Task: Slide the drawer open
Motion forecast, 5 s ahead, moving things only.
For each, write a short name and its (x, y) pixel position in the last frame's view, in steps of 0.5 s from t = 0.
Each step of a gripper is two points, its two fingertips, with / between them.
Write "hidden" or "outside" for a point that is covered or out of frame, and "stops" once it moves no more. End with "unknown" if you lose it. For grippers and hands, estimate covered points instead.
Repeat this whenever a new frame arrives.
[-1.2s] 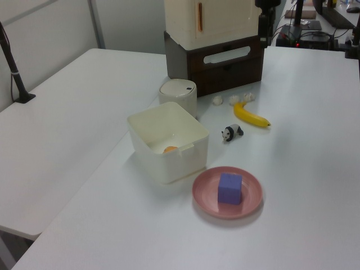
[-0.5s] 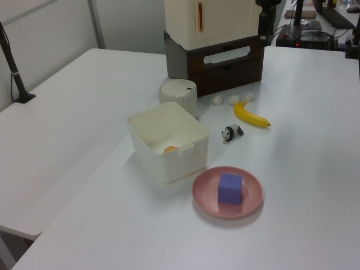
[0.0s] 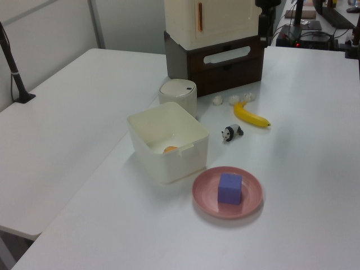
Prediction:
gripper: (269, 36)/(264, 47) (268, 39)/(263, 50) (268, 42)/(263, 53) (268, 42)/(263, 53) (264, 42)/(270, 53) (248, 51)/(260, 63) (238, 49)/(247, 65) (231, 56)/(238, 72) (230, 56)/(235, 71) (229, 61)/(232, 68) (231, 62)/(233, 69)

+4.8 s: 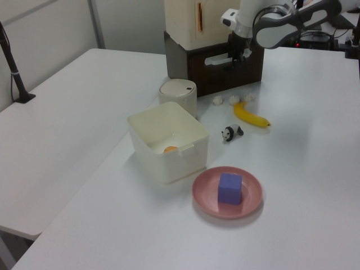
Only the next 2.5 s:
dark brown drawer with white handle: (227, 56) (229, 58) (234, 62) stops
gripper: (229, 61)/(232, 69) (233, 65)/(235, 72) (240, 71)/(243, 76) (247, 80)/(250, 85) (258, 75)/(262, 85) (269, 60)/(265, 71)

